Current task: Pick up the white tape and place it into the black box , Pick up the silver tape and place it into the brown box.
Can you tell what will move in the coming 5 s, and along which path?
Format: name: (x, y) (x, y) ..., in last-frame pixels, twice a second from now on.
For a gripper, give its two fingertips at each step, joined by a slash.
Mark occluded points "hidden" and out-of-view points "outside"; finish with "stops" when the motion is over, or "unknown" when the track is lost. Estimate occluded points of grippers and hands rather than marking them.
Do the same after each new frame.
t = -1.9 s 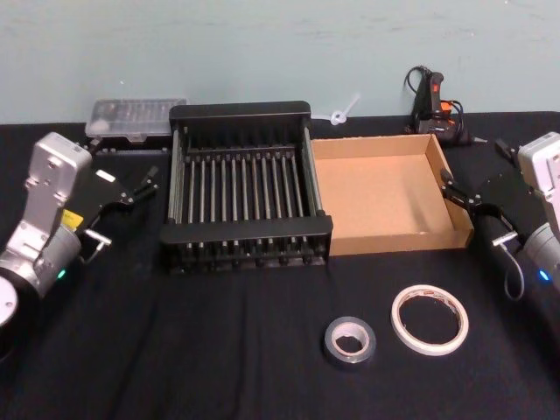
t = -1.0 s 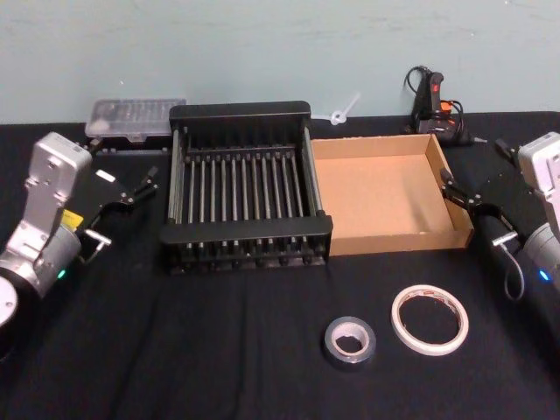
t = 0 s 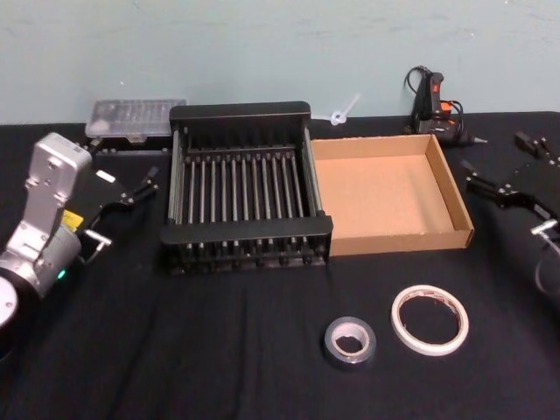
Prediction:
robot's right gripper: (466, 162)/(516, 138) (470, 202)/(516, 177) (458, 256)/(500, 231) (446, 284)/(485, 257) (441, 298)/(479, 271) (438, 306)/(476, 278) (436, 312)/(473, 284) (436, 316)/(472, 287) (436, 315)/(473, 287) (438, 313)/(470, 288) (447, 306)/(462, 295)

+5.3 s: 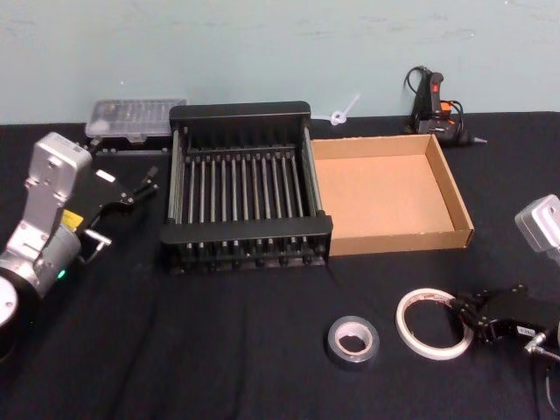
white tape roll: (435, 324) (437, 326) (438, 323) (437, 295) (431, 253) (402, 209) (361, 180) (316, 169) (285, 166) (277, 166) (265, 170)
robot's right gripper: (454, 303)/(459, 299) (455, 302)/(459, 299) (456, 302)/(459, 299) (458, 278)/(461, 275) (451, 229)/(455, 227) (422, 185)/(426, 182) (378, 155)/(382, 152) (331, 142)/(334, 139) (297, 142)/(300, 138) (291, 141)/(294, 138) (286, 144)/(297, 133)

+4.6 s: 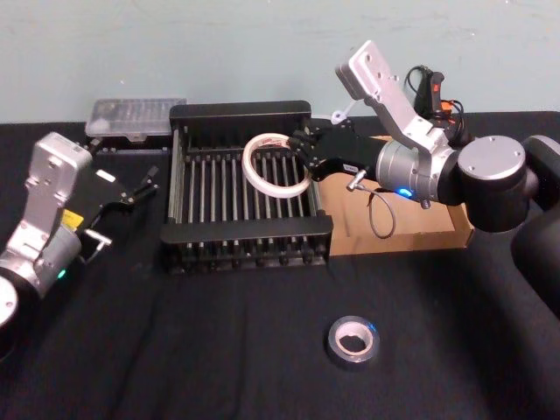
white tape roll: (277, 166) (263, 171) (256, 168) stops
robot's right gripper: (291, 141)/(294, 138) (284, 146)/(298, 132) (276, 154)/(305, 125) (275, 154)/(309, 120) (310, 150)/(347, 117) (355, 199)/(392, 163) (355, 266)/(389, 232) (353, 310)/(381, 271) (353, 327)/(379, 286) (352, 340)/(376, 298) (348, 341)/(372, 300)

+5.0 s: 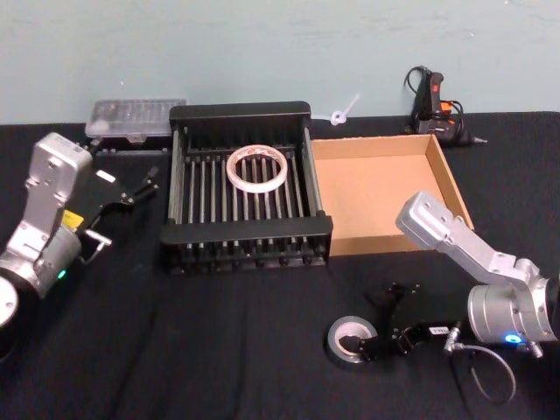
silver tape roll: (353, 342) (353, 342) (354, 342) (357, 341) (360, 339) (365, 314) (387, 241) (403, 194) (403, 180) (401, 188) (401, 195)
robot's right gripper: (348, 341)/(372, 300) (347, 341)/(372, 300) (349, 339)/(371, 302) (354, 329)/(366, 310) (360, 323)/(364, 316) (363, 305)/(368, 298) (390, 225)/(397, 219) (408, 182)/(415, 177) (409, 169)/(417, 164) (410, 168)/(418, 163) (403, 171)/(421, 161)

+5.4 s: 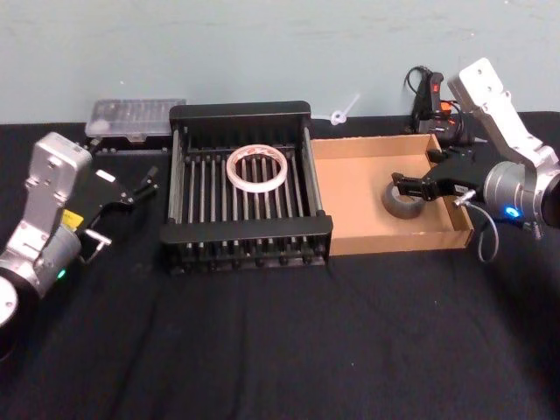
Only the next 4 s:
robot's right gripper: (396, 176)/(428, 156) (392, 179)/(432, 154) (418, 132)/(467, 110) (429, 146)/(480, 127) stops

